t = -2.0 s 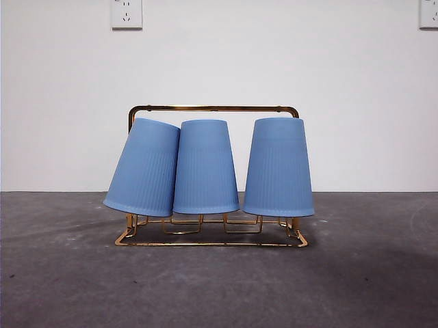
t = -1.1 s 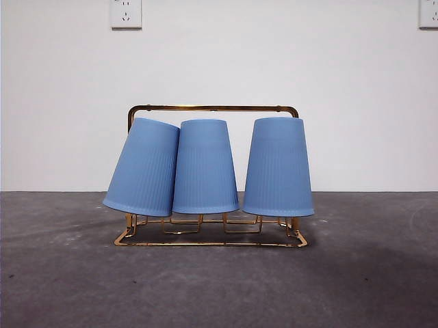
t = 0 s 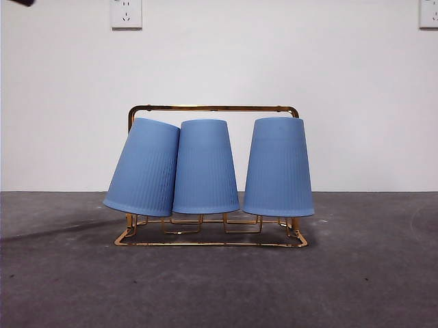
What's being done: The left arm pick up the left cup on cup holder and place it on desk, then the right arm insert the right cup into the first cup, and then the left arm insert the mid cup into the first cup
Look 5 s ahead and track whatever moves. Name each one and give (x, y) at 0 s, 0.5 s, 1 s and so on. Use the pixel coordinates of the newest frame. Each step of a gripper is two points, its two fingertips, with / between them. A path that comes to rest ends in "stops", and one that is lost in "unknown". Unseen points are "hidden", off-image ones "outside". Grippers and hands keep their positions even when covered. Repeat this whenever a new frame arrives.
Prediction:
blue ribbed cup: (279, 168) (279, 168) (279, 168) (279, 168) (278, 168) (278, 140) (289, 62) (292, 53) (209, 197) (198, 228) (194, 236)
left gripper: (32, 3)/(77, 0) outside (46, 14)/(91, 0) (24, 13)/(69, 0) (13, 9)/(59, 0) (17, 6)/(62, 0) (18, 5)/(64, 0) (18, 5)/(64, 0) (16, 7)/(61, 0) stops
right gripper: outside outside outside (283, 52)/(334, 91) (253, 111)/(304, 131) (258, 97)/(307, 109) (270, 18)/(321, 35) outside (162, 145)/(230, 142) (156, 164)/(225, 159) (159, 133)/(232, 142)

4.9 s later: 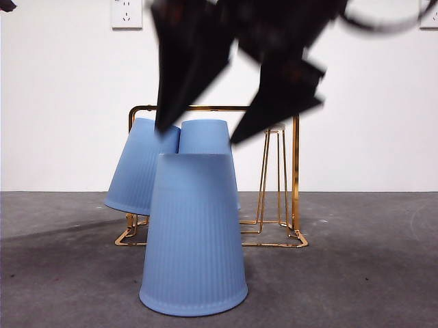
blue ribbed cup: (146, 169) (146, 169) (146, 169) (146, 169) (146, 168) (146, 153) (127, 50) (110, 9) (150, 43) (189, 93) (201, 144)
left gripper: (14, 8)/(60, 0) (23, 15)/(68, 1) (88, 93)/(136, 58) (113, 126)/(160, 107) (128, 145)/(174, 138) (125, 130)/(170, 128) (95, 27)/(145, 25) outside outside (150, 72)/(217, 40) (169, 115)/(235, 97)

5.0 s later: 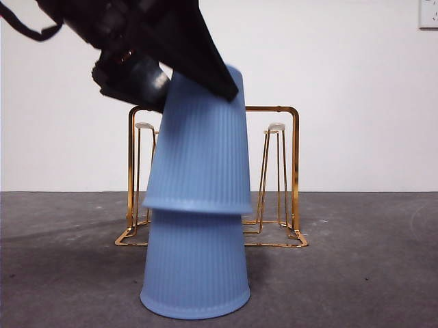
blue ribbed cup: (201, 142) (200, 199) (199, 211) stops
blue ribbed cup: hidden (205, 168) (205, 168) (205, 168) (205, 168) (205, 168) (205, 168) (203, 168) (203, 168) (204, 116) (230, 18)
left gripper: (169, 114)/(235, 96) (171, 137)/(246, 121) outside outside outside outside outside outside outside outside outside
right gripper: outside outside outside outside outside (203, 14)/(259, 31) (176, 81)/(238, 106) (173, 117)/(230, 129) (175, 137)/(229, 143) (179, 86)/(231, 95) outside

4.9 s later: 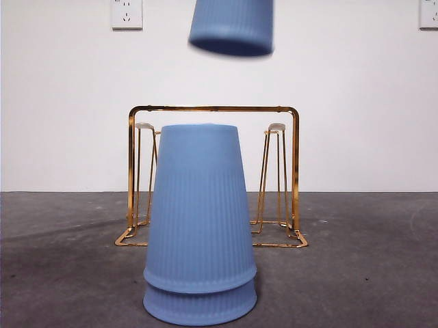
blue ribbed cup: (235, 6) (214, 65) (200, 131) (200, 180) stops
right gripper: outside outside (147, 73)/(236, 83) (199, 64)/(281, 69) (301, 0)/(363, 3) outside outside outside outside outside outside

